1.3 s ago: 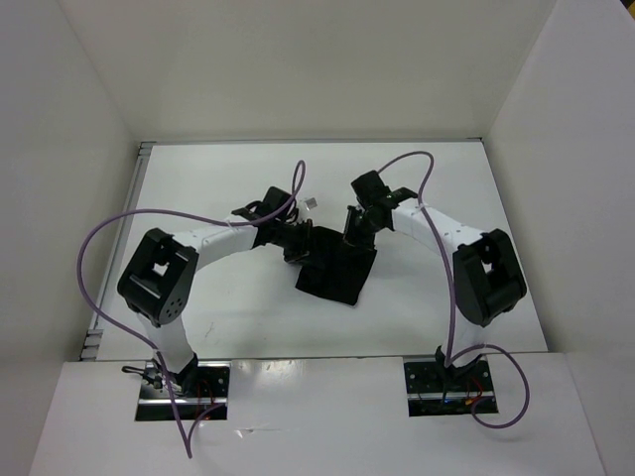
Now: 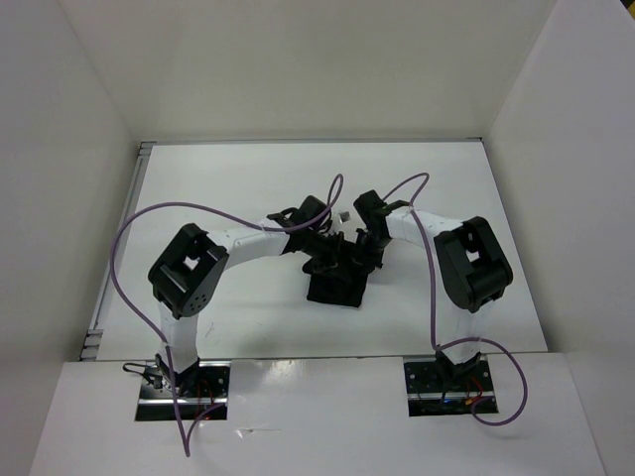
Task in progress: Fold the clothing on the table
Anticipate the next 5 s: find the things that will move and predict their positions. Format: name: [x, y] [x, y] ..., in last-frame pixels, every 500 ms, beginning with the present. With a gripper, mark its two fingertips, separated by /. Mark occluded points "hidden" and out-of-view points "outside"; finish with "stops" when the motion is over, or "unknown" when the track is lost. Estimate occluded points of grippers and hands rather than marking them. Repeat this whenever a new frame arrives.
robot's left gripper: [351, 282]/[351, 282] [357, 268]/[368, 265] [351, 236]/[360, 236] [319, 276]/[319, 276] [325, 283]/[325, 283] [324, 282]/[324, 282] [309, 265]/[309, 265] [276, 254]/[276, 254] [278, 256]/[278, 256] [288, 261]/[288, 261] [292, 259]/[292, 259]
robot's right gripper: [352, 276]/[354, 276] [352, 274]/[354, 274] [367, 265]/[369, 266] [357, 250]/[369, 253] [348, 261]/[365, 259] [336, 268]/[352, 260] [327, 275]/[342, 266] [336, 270]/[336, 270] [377, 237]/[383, 236] [359, 234]/[373, 234] [359, 295]/[371, 297]

